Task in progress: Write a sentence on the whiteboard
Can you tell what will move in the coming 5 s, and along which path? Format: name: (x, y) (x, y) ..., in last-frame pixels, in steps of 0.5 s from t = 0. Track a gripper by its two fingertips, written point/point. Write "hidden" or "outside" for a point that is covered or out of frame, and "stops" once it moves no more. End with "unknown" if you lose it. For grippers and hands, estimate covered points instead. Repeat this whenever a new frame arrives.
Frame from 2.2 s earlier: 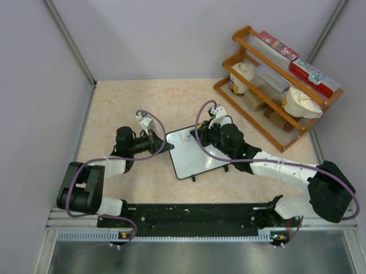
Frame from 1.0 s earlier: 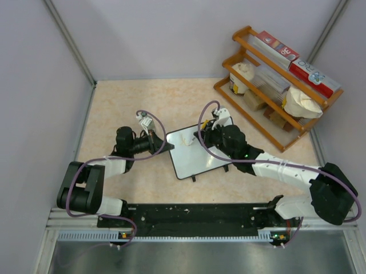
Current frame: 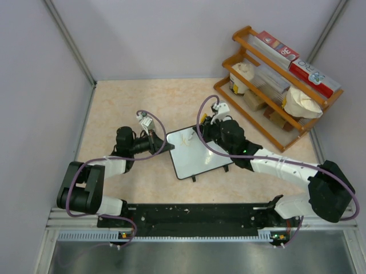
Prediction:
white marker with yellow cap: (197, 127) (195, 126) (195, 126) (197, 128) (201, 128) (205, 130) (209, 134) (211, 133) (209, 132) (209, 138) (209, 140)
robot's left gripper: (173, 146)/(173, 146) (173, 146)/(173, 146) (173, 146)/(173, 146) (173, 146)/(173, 146) (173, 146)/(173, 146) (161, 141)/(169, 143) (178, 129)/(186, 142) (203, 148)/(203, 148) (199, 151)/(199, 151) (198, 156)/(198, 156) (198, 158)/(198, 158)
robot's right gripper: (194, 126)/(195, 126) (192, 126)/(193, 126) (192, 126)/(193, 125) (194, 127)/(195, 127) (197, 129)/(198, 129) (205, 124)/(206, 124) (204, 134)/(204, 134) (204, 135)/(205, 135) (205, 145)/(214, 135) (202, 148)/(204, 143) (199, 147)/(199, 146)

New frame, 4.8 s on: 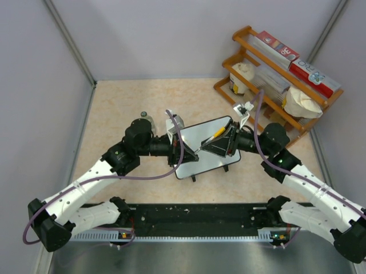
white marker with yellow cap: (210, 140) (209, 140) (216, 141) (222, 140) stops
robot's left gripper: (198, 158)/(198, 158) (197, 158)/(197, 158) (180, 147)/(189, 157) (163, 145)/(173, 146) (177, 148)/(178, 148) (178, 151)/(178, 151) (184, 154)/(184, 154) (181, 157)/(181, 157) (179, 159)/(179, 159) (170, 164)/(177, 165) (158, 141)/(173, 144)
robot's right gripper: (201, 146)/(201, 143) (198, 147)/(199, 147) (210, 142)/(210, 142) (218, 140)/(218, 140) stops

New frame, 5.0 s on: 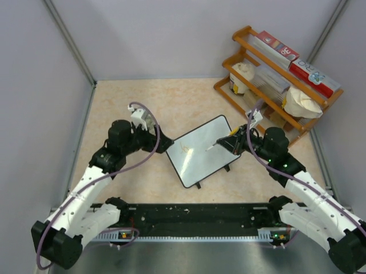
small whiteboard: (203, 151) (203, 151) (203, 151) (205, 156) (210, 165) (212, 168) stops
white marker with yellow cap: (223, 139) (228, 145) (235, 147) (237, 148) (237, 149) (237, 149) (233, 145) (226, 142) (222, 143) (219, 148) (217, 150)
robot's left gripper: (158, 138)/(173, 142) (184, 104)/(197, 110) (196, 137)/(201, 140) (201, 146)/(201, 146) (209, 157)/(209, 157) (201, 148)/(207, 153) (169, 141)/(181, 145) (175, 158)/(182, 160) (185, 158)/(185, 158) stops
robot's right gripper: (218, 140)/(218, 140) (224, 146)/(224, 146) (231, 148)/(231, 148) (232, 149)/(233, 149) (233, 149)/(234, 149) (234, 149)/(234, 149) (229, 146)/(230, 146) (221, 143)/(221, 142) (217, 144)/(218, 144) (214, 149)/(214, 149) (213, 150)/(213, 150)

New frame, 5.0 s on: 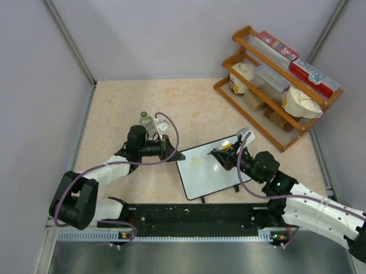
white marker with yellow cap: (217, 150) (216, 149) (215, 150) (217, 152) (219, 153) (218, 149) (219, 148) (219, 150) (219, 153) (217, 158) (219, 155)
robot's right gripper: (212, 150)/(212, 150) (211, 149)/(212, 149) (210, 150)/(211, 150) (212, 153)/(212, 153) (214, 155)/(215, 154) (214, 147)/(214, 147) (214, 147)/(215, 147) (214, 150)/(214, 150) (215, 153)/(215, 152) (213, 158)/(213, 158) (214, 156)/(215, 156)

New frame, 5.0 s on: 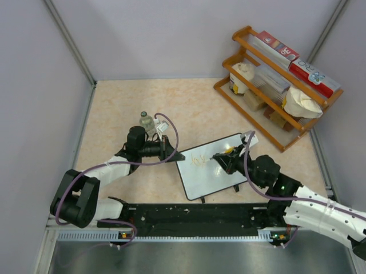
white marker with yellow cap: (220, 155) (222, 146) (221, 148) (221, 151) (224, 146) (223, 144) (222, 143) (224, 142) (224, 145) (223, 148) (223, 150)
robot's right gripper: (215, 155)/(215, 154) (218, 146)/(218, 146) (218, 147)/(218, 146) (218, 151)/(218, 151) (219, 146)/(220, 146) (217, 143)/(218, 142) (217, 143)/(217, 143) (220, 141)/(221, 141) (219, 146)/(220, 146) (219, 147)/(220, 147) (220, 151)/(220, 150)

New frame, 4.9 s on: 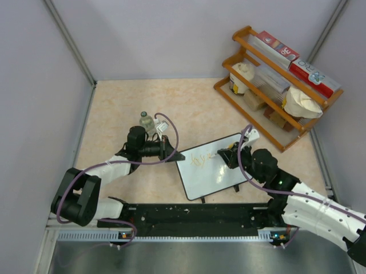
white marker with yellow cap: (223, 150) (223, 151) (223, 149) (224, 148) (225, 147) (226, 149) (228, 152) (230, 146) (230, 145) (235, 142) (233, 142)
robot's right gripper: (220, 150)/(220, 150) (220, 151)/(220, 151) (219, 149)/(220, 149) (221, 146)/(221, 146) (223, 146)/(223, 146) (224, 150)/(224, 149) (224, 151)/(225, 151) (224, 146)/(225, 146) (225, 145)/(226, 145) (231, 141)/(231, 141) (230, 141)/(231, 141)

